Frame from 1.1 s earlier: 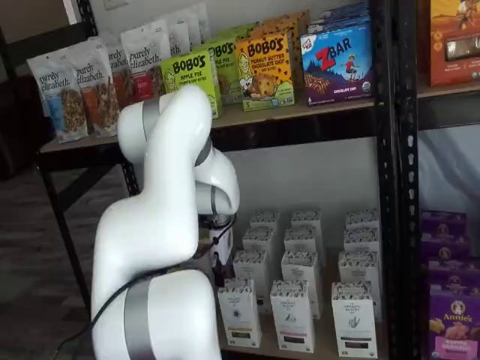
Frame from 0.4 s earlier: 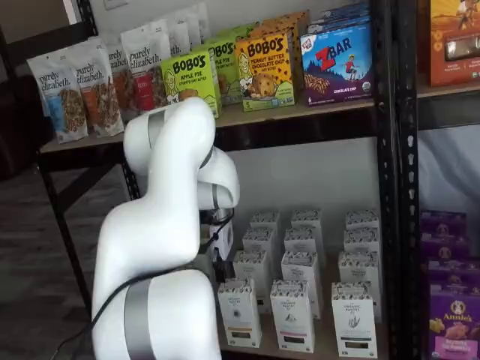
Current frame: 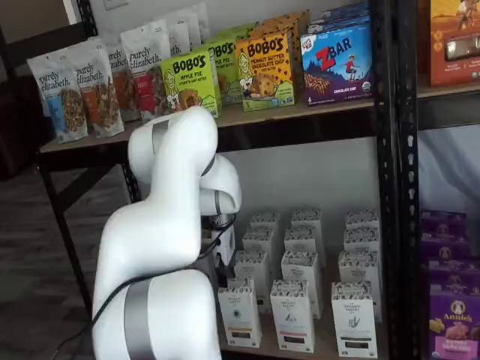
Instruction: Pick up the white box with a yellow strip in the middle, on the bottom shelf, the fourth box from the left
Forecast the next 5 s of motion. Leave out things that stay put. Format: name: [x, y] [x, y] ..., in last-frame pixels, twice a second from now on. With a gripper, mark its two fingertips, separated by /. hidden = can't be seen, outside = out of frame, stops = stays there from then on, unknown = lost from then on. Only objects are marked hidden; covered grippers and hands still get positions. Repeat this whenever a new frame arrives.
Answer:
white box with yellow strip: [240, 313] [240, 313] [240, 313] [240, 313] [240, 313] [240, 313] [240, 313] [239, 316] [233, 318] [227, 316] [224, 310]
gripper: [223, 279]/[231, 259] [229, 285]/[236, 266] [231, 292]/[238, 272] [229, 298]/[236, 278] [230, 299]/[235, 283] [231, 300]/[236, 283] [232, 298]/[236, 285] [231, 300]/[235, 287] [225, 303]/[229, 289] [218, 300]/[223, 286] [214, 294]/[219, 279]

